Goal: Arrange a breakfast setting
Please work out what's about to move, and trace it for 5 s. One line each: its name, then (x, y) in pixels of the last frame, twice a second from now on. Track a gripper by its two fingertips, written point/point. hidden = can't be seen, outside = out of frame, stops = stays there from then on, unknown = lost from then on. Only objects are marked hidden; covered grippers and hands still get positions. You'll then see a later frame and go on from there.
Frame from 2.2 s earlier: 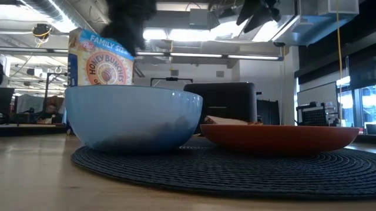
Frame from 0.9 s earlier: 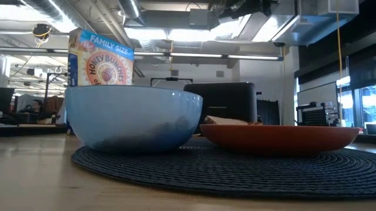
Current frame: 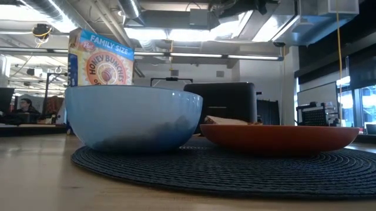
robot's right gripper: (221, 4)/(227, 15) (213, 7)/(219, 17) (206, 7)/(212, 19) stops

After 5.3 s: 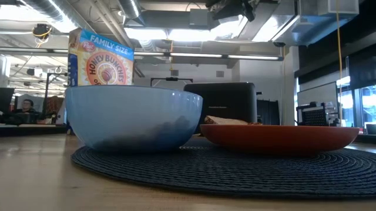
robot's left gripper: outside outside outside outside outside outside (15, 23)/outside outside outside outside outside
robot's right gripper: (206, 8)/(213, 19) (208, 10)/(216, 21) (208, 10)/(216, 21) (208, 10)/(216, 21) (207, 9)/(215, 21) (206, 7)/(213, 18) outside/(212, 6) outside outside outside outside

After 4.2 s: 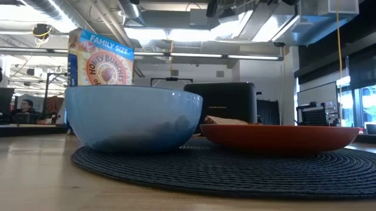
red apple: hidden hidden hidden hidden hidden (259, 41) (306, 56) (329, 81) (316, 105) (316, 111) (315, 116)
robot's left gripper: outside outside outside outside outside outside outside (168, 4)/outside (159, 17)/outside (156, 22)/outside (155, 23)/outside
robot's right gripper: outside outside outside outside outside (240, 16)/(240, 16) (352, 39)/(352, 39) outside (327, 80)/(329, 81) (316, 81)/(327, 87) (274, 41)/(294, 59)

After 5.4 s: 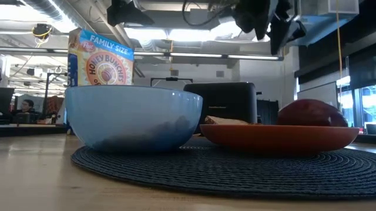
red apple: (312, 120) (313, 120) (313, 120) (313, 119) (311, 119) (311, 119) (312, 119) (312, 119) (312, 119) (306, 117) (283, 108)
robot's left gripper: (155, 23)/outside (150, 21)/outside (149, 28)/outside (150, 34)/(163, 9) (149, 41)/(165, 17) (148, 45)/(164, 23) (147, 46)/(164, 25) (148, 46)/(164, 25) (148, 46)/(165, 24) stops
robot's right gripper: (260, 42)/(273, 55) (274, 100)/(288, 108) (291, 115)/(304, 121) (297, 116)/(307, 125) (288, 109)/(297, 122) (289, 105)/(296, 119) (279, 112)/(285, 122) (286, 113)/(290, 121) (287, 117)/(288, 119) (276, 108)/(276, 109) (270, 86)/(270, 86)

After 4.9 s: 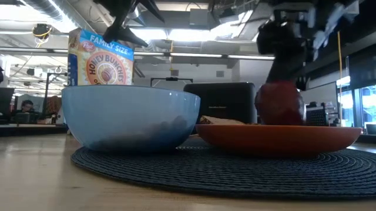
red apple: (280, 107) (295, 109) (303, 112) stops
robot's left gripper: (149, 45)/(165, 22) (147, 45)/(163, 22) (147, 43)/(163, 19) (148, 45)/(162, 23) (169, 70)/(180, 59) (166, 84)/(182, 83) (163, 103)/(178, 106) (160, 104)/(173, 108) (158, 108)/(171, 113) (153, 117)/(161, 120) (158, 116)/(159, 117)
robot's right gripper: (267, 86)/(267, 86) (284, 79)/(284, 79) (300, 80)/(295, 83) (278, 39)/(272, 53) (277, 40)/(279, 48) (268, 49)/(274, 58) (271, 57)/(276, 65) stops

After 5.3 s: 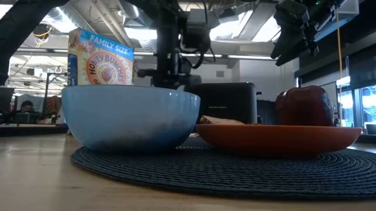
robot's left gripper: (167, 107)/(167, 107) (179, 96)/(181, 95) (176, 100)/(174, 95) (162, 118)/(159, 113) (148, 115)/(146, 109) (141, 108)/(141, 108) (154, 85)/(154, 85) (164, 91)/(164, 91) (169, 51)/(169, 51) (163, 79)/(163, 79) (154, 97)/(154, 97)
robot's right gripper: (271, 59)/(276, 65) (269, 58)/(275, 64) (269, 55)/(275, 64) (267, 52)/(275, 63) (264, 53)/(273, 62) (262, 57)/(270, 65) (259, 56)/(267, 64) (259, 56)/(267, 64) (259, 57)/(267, 64) (256, 54)/(264, 61) (252, 49)/(260, 57)

